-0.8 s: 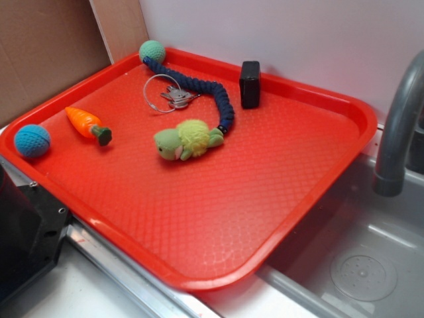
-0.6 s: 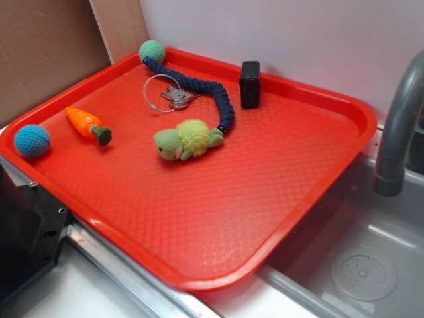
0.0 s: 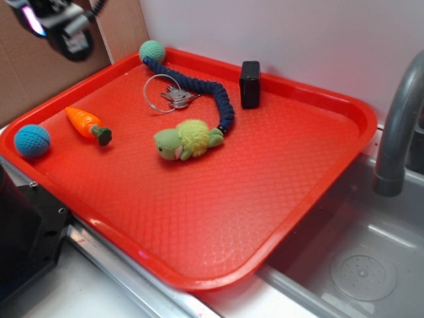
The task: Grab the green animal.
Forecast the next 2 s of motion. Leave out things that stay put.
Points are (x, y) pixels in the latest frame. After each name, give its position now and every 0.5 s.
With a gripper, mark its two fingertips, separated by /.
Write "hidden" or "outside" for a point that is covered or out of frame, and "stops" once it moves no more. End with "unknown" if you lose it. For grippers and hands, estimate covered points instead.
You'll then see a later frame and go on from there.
green plush turtle: (187, 140) (187, 140) (184, 137) (174, 130) (168, 125)
robot's right gripper: (52, 33)/(82, 48) (146, 103)/(170, 125) (180, 134)/(201, 164) (180, 133)/(198, 154) (141, 110)/(158, 125)

